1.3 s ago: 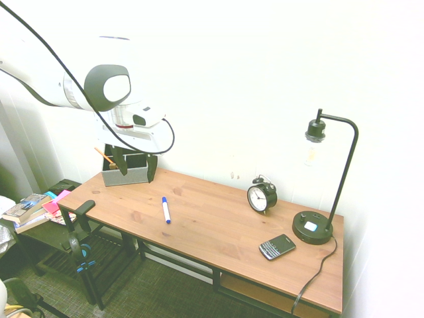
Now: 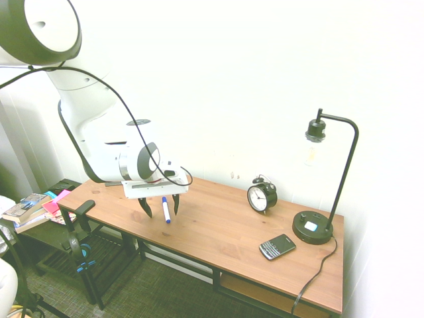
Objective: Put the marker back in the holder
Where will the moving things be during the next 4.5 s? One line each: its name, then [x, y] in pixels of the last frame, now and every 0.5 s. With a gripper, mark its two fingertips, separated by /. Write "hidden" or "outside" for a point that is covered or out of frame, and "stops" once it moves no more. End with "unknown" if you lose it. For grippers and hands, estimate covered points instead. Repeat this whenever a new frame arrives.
blue and white marker: [166, 210] [166, 210] [167, 210] [164, 206] [136, 177] [118, 155] [121, 159] [126, 165] stops
gripper: [174, 211]/[151, 213] [179, 211]/[157, 213] [175, 212]/[163, 213] [170, 213]/[166, 213] [131, 175]/[130, 174] [112, 158]/[111, 156] [117, 159]/[116, 158] [122, 166]/[121, 165] [128, 164]/[126, 159] [132, 153]/[122, 144]

